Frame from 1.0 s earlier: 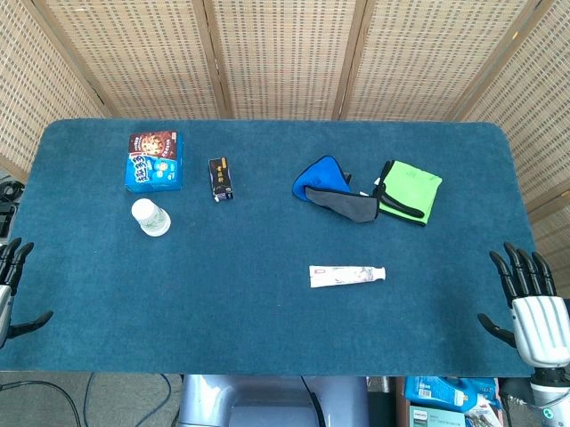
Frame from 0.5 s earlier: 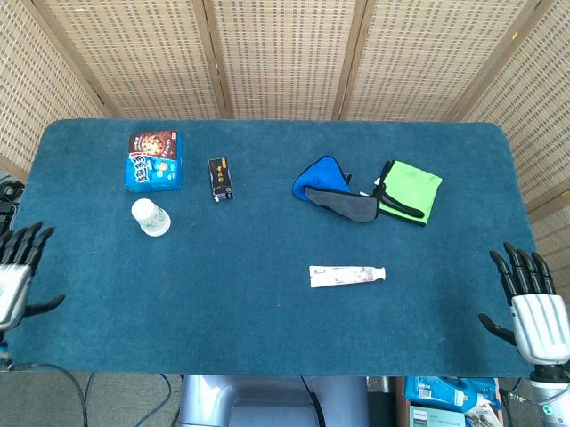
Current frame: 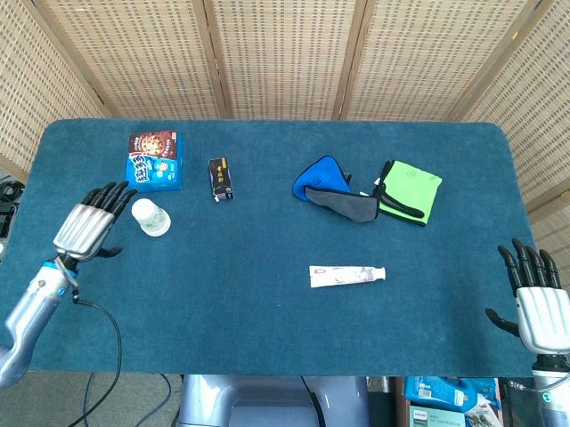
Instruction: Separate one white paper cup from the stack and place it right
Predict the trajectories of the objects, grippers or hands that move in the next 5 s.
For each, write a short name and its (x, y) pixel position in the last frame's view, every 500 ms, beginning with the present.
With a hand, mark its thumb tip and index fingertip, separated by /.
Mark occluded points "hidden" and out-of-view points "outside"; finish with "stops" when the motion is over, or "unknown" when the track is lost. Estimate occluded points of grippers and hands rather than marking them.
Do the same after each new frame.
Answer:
stack of white paper cups: (151, 217) (151, 217) (151, 216) (152, 209) (193, 211) (247, 221) (284, 230) (303, 235) (310, 238) stops
single white paper cup: (153, 220) (153, 220) (152, 219) (156, 211) (199, 212) (255, 223) (292, 232) (311, 238) (318, 240) stops
left robot hand: (121, 249)/(136, 190) (142, 236)/(158, 184) (148, 228)/(156, 193) (152, 220)/(152, 192) (188, 219)/(184, 192) (238, 226)/(237, 201) (276, 234)/(276, 209) (294, 238)/(295, 214) (303, 240)/(303, 216) stops
right robot hand: (486, 310)/(499, 246) (495, 307)/(509, 244) (496, 307)/(510, 244) (491, 307)/(504, 244) (470, 295)/(470, 235) (441, 277)/(427, 228) (409, 263)/(392, 228) (368, 257)/(350, 231) (343, 251)/(328, 232) (332, 251)/(318, 236) (328, 252)/(313, 238)

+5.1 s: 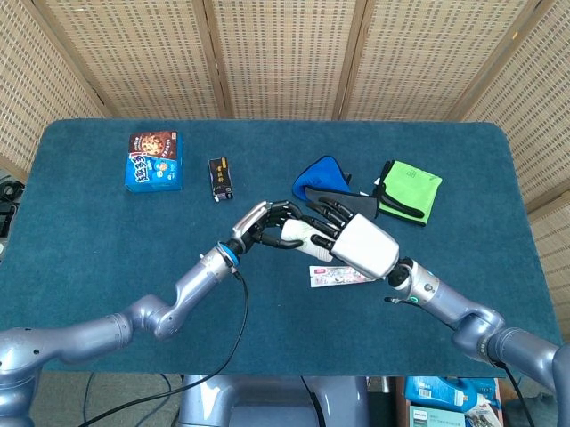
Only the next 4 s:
stack of white paper cups: (308, 238) (309, 240) (310, 240) (300, 234) (254, 219) (192, 214) (161, 227) (167, 236) (167, 236)
single white paper cup: (317, 241) (318, 242) (319, 243) (327, 244) (359, 245) (400, 247) (421, 249) (428, 257) (427, 259)
left robot hand: (302, 243)/(301, 218) (304, 244)/(302, 218) (305, 245)/(303, 219) (294, 239)/(293, 214) (248, 224)/(248, 200) (188, 222)/(189, 196) (153, 234)/(158, 200) (128, 237)/(126, 179) (78, 263)/(61, 203)
right robot hand: (327, 252)/(312, 238) (327, 253)/(313, 240) (328, 254)/(313, 241) (338, 255)/(327, 244) (372, 258)/(364, 244) (410, 258)/(398, 241) (431, 259)/(414, 231) (451, 272)/(439, 221) (479, 304)/(492, 245)

